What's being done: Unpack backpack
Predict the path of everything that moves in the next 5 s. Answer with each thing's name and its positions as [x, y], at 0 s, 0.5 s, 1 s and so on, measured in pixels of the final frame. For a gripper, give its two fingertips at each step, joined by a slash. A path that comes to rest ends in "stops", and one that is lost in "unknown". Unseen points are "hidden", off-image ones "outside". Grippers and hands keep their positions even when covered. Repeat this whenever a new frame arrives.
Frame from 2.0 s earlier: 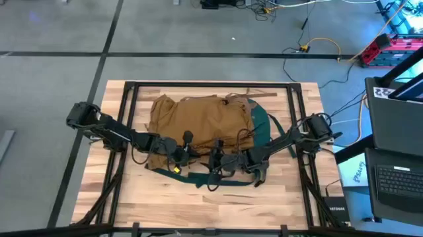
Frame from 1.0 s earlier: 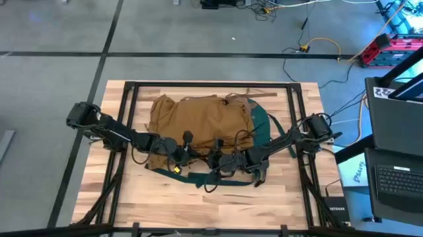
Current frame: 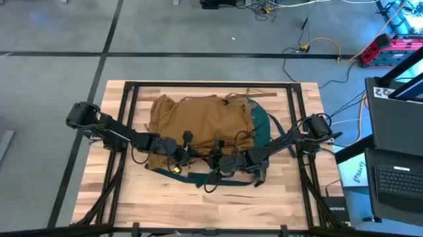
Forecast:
brown and teal backpack: [208, 132] [208, 132] [208, 131] [208, 129] [208, 129] [206, 127] [202, 124] [203, 123] [208, 125] [214, 127] [220, 129]
left gripper: [201, 154]/[200, 157] [198, 152]/[197, 158] [196, 150]/[196, 158] [195, 148]/[195, 156] [194, 150]/[193, 153] [190, 149]/[189, 152] [184, 140]/[184, 142] [180, 134]/[181, 136] [183, 137]/[184, 140] [190, 145]/[190, 148] [198, 149]/[197, 153]
right gripper: [200, 156]/[201, 159] [201, 154]/[201, 157] [201, 154]/[202, 156] [202, 153]/[202, 156] [203, 151]/[204, 154] [209, 149]/[208, 152] [222, 149]/[221, 152] [234, 148]/[232, 151] [238, 149]/[236, 151] [240, 150]/[238, 152] [241, 151]/[239, 153]

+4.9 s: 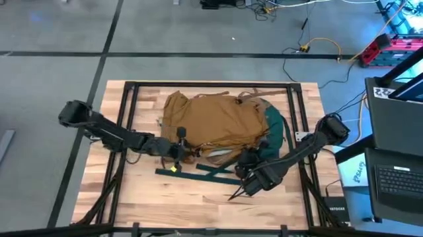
brown and teal backpack: [219, 129] [220, 129] [220, 129] [219, 128] [219, 128] [217, 126] [216, 125] [216, 125] [215, 125] [210, 127] [206, 129]
left gripper: [196, 151]/[195, 154] [207, 142]/[207, 151] [210, 139]/[209, 145] [210, 141]/[209, 144] [210, 143]/[209, 145] [206, 137]/[206, 140] [204, 136]/[204, 138] [204, 134]/[204, 137] [201, 134]/[201, 136] [195, 136]/[196, 139] [190, 143]/[191, 148]
right gripper: [242, 151]/[240, 153] [240, 151]/[236, 155] [234, 152]/[228, 156] [222, 151]/[220, 155] [221, 151]/[219, 155] [220, 151]/[219, 154] [219, 151]/[217, 154] [216, 152]/[214, 155] [216, 154]/[215, 157] [224, 155]/[222, 157] [231, 154]/[229, 156]

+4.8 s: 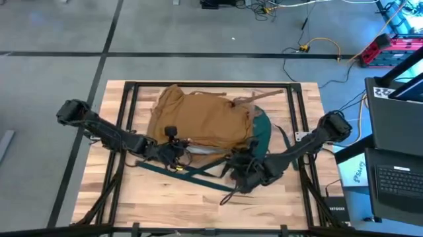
brown and teal backpack: [207, 128] [205, 131] [202, 134] [196, 135] [189, 133] stops
left gripper: [190, 140]/[190, 144] [191, 148]/[192, 153] [194, 149]/[194, 160] [201, 148]/[202, 161] [202, 147]/[201, 158] [204, 144]/[203, 156] [207, 148]/[205, 157] [209, 151]/[207, 158] stops
right gripper: [231, 154]/[229, 157] [232, 153]/[230, 156] [231, 153]/[229, 155] [223, 155]/[222, 157] [214, 149]/[213, 152] stops

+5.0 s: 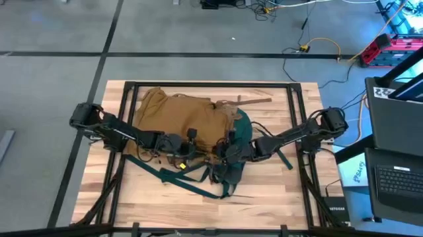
brown and teal backpack: [188, 133] [188, 133] [188, 133] [187, 133] [187, 133] [187, 133] [189, 130] [192, 127] [193, 126] stops
left gripper: [208, 153]/[207, 155] [206, 153]/[206, 155] [205, 153]/[204, 155] [204, 153]/[203, 155] [204, 153]/[203, 155] [205, 154]/[205, 156] [195, 153]/[195, 155] [182, 150]/[182, 153] [168, 145]/[169, 149] [170, 147]/[172, 154] [172, 149]/[175, 159]

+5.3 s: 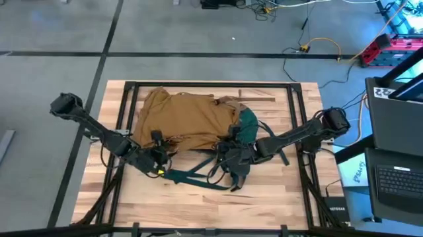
brown and teal backpack: [194, 124] [192, 126] [190, 130] stops
left gripper: [172, 145]/[177, 153] [173, 152]/[174, 154] [173, 156]/[174, 160] [174, 155]/[174, 161] [175, 151]/[175, 161] [178, 148]/[177, 158] [182, 145]/[179, 155] [179, 149]/[178, 158] [172, 155]/[174, 162] [170, 160]/[172, 164] [171, 165]/[172, 167]

